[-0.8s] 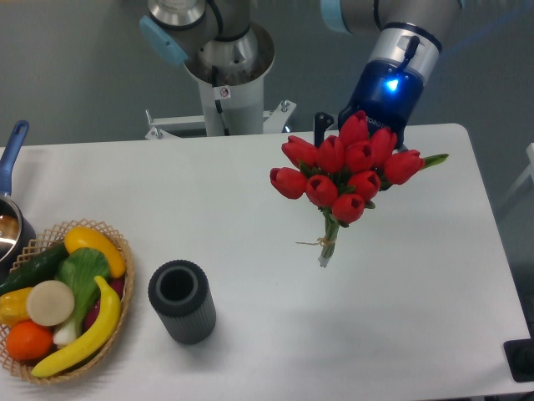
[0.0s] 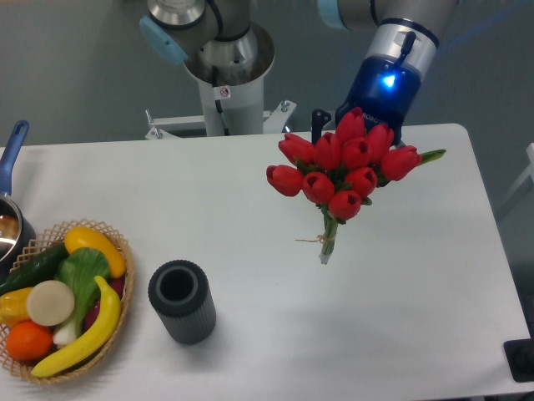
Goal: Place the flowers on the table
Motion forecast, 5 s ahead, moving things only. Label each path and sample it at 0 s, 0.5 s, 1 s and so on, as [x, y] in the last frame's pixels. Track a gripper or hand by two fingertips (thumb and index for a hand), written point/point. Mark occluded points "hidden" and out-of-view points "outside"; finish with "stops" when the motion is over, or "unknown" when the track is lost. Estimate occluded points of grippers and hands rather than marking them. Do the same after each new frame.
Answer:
red tulip bouquet: [342, 175] [345, 169] [343, 174] [332, 187] [321, 206] [326, 213] [332, 222] [334, 246] [336, 269] stops
dark gray ribbed vase: [182, 302] [182, 302] [182, 302] [182, 302] [179, 298] [175, 293] stops
human hand: outside outside outside outside [169, 346]/[216, 302] [162, 325]/[208, 286] outside outside outside outside outside
gripper: [346, 211]/[318, 198] [355, 202]/[326, 193] [364, 195]/[336, 190] [350, 201]/[323, 196] [343, 206]/[321, 200] [350, 205]/[332, 198] [350, 214]/[334, 205] [347, 241]/[332, 231] [357, 255]/[323, 233] [370, 242]/[327, 221] [394, 198]/[346, 177]

